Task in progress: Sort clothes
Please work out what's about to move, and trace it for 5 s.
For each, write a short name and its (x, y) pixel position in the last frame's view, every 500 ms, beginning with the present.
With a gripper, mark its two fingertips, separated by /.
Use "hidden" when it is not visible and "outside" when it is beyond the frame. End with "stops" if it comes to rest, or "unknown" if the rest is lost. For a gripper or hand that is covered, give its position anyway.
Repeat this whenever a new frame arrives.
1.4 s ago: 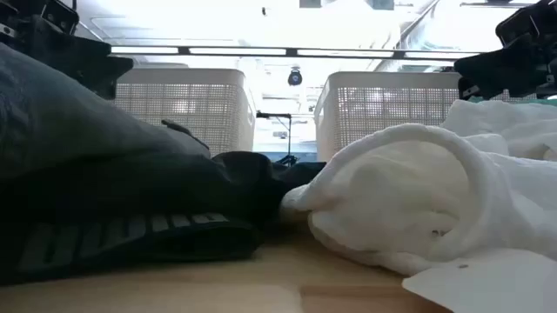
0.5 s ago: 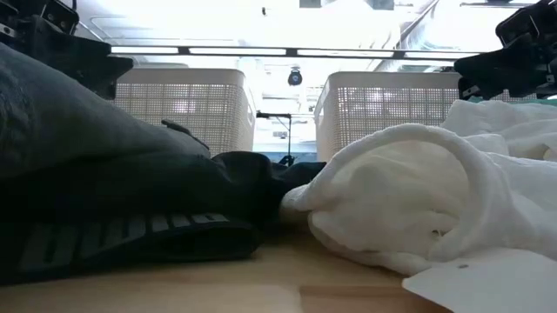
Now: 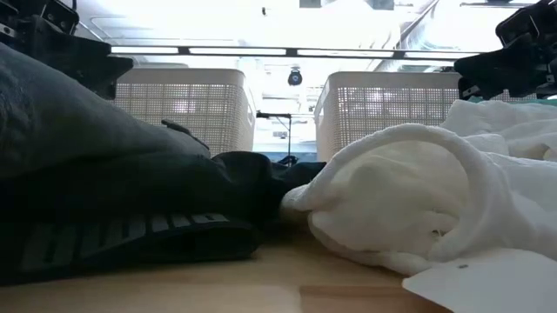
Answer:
teal garment: (518, 139) (518, 139) (518, 139) (518, 139) hidden hidden (483, 74) (433, 36) (407, 60) (413, 109) hidden
white garment: (444, 193) (444, 193) (444, 193) (444, 193) (440, 194) (435, 194) (429, 193) stops
robot's right gripper: (454, 69)/(454, 69) (444, 18)/(444, 18) outside (521, 57)/(526, 61) (506, 156)/(540, 154) (498, 217)/(514, 215) (496, 155)/(499, 155) outside (402, 42)/(404, 42) (406, 159)/(412, 159) (396, 112)/(413, 112)

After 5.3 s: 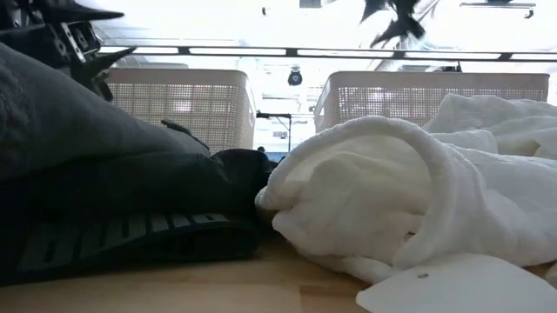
gray jeans: (74, 126) (74, 126) (74, 126) (74, 126) (69, 136) (76, 115) (102, 80) (134, 53) (165, 26) (148, 74) hidden
robot's left gripper: (136, 48)/(125, 19) (142, 26)/outside outside (173, 61)/(163, 35) (190, 161)/(198, 152) (145, 186)/(145, 184) outside outside outside (191, 46)/(191, 45) (195, 102)/(203, 99)
robot's right gripper: (353, 30)/(368, 45) outside/(346, 9) outside/(345, 7) outside/(344, 5) outside/(373, 3) outside outside outside outside outside outside

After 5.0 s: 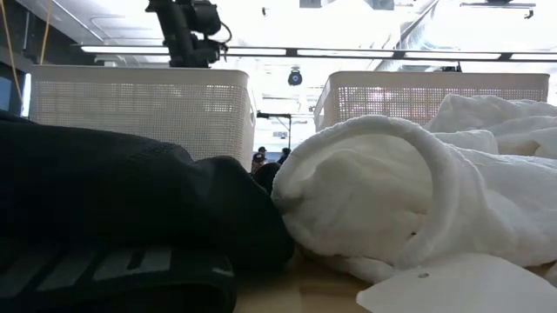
white garment: (429, 193) (425, 196) (422, 199) (418, 202) (436, 131) (430, 98) (418, 74) (442, 126) (457, 156) hidden hidden
robot's left gripper: (195, 102)/(203, 99) (201, 46)/(208, 40) (214, 34)/(220, 26) (217, 29)/(223, 19) (219, 19)/(225, 7) (224, 15)/(230, 2) (226, 13)/(232, 1) (226, 12)/outside (207, 21)/(213, 10) (152, 47)/(152, 31) (104, 149)/(129, 143)
robot's right gripper: outside outside (468, 76)/(454, 100) (466, 239)/(462, 235) (409, 76)/(410, 81) outside (403, 1)/(405, 1) (410, 146)/(412, 146) (396, 121)/(411, 128) (364, 5)/(375, 18) outside/(367, 6)

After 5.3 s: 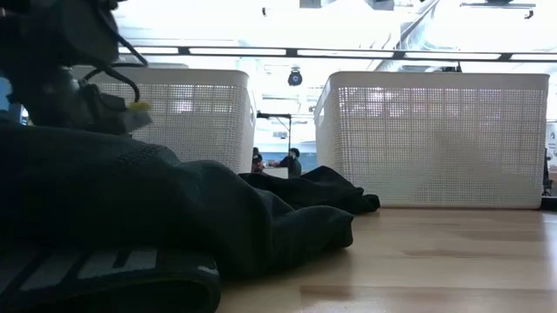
black garment with white tag: hidden hidden (178, 146) (223, 96) (268, 46) (214, 59) hidden hidden hidden hidden hidden
plain black garment: (303, 189) (303, 189) (315, 192) (322, 193) (329, 194) stops
robot's left gripper: (89, 205)/(113, 202) (129, 182)/(130, 182) (187, 114)/(187, 114) (270, 20)/(271, 20) (270, 3)/(270, 3) (206, 31)/(206, 31) (174, 82)/(174, 82) (173, 150)/(173, 150) (172, 145)/(182, 143) (176, 102)/(188, 93) (190, 87)/(200, 75)
robot's right gripper: outside/(375, 1) outside outside/(350, 13) outside/(336, 7) outside/(334, 1) outside outside outside outside outside/(337, 3) outside/(399, 23)

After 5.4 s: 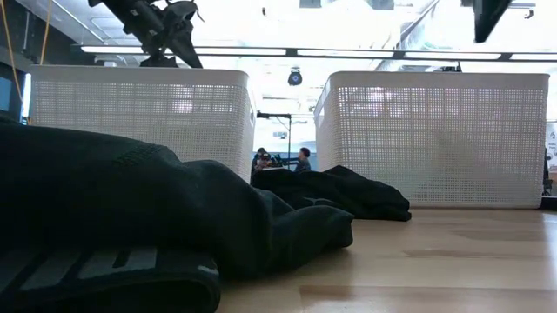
light blue shirt: hidden hidden hidden hidden hidden hidden hidden (515, 115) (470, 98) (383, 72) (384, 62)
robot's right gripper: (487, 22)/(482, 43) outside outside outside outside outside outside (536, 81)/(535, 84) (456, 31)/(455, 35) outside outside

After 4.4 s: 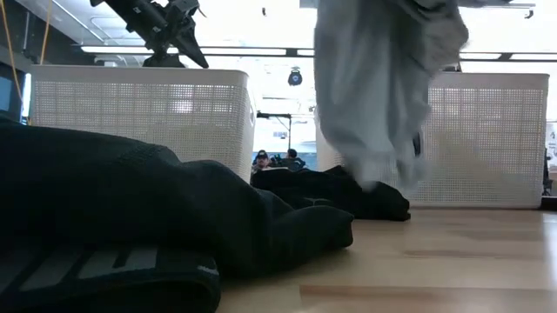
light blue shirt: (383, 74) (384, 64) (385, 66) (387, 115) hidden hidden hidden hidden hidden hidden hidden
robot's left gripper: (196, 82)/(206, 68) (196, 81)/(206, 68) (196, 82)/(206, 69) (195, 82)/(206, 70) (195, 82)/(205, 70) (195, 83)/(205, 71) (194, 83)/(204, 71) (195, 83)/(205, 70) (199, 69)/(209, 51) outside outside
robot's right gripper: outside outside (388, 7)/(390, 7) (374, 80)/(376, 80) (384, 138)/(385, 139) (392, 161)/(399, 162) (383, 85)/(396, 89) (342, 27)/(353, 43) (331, 3)/(338, 23) stops

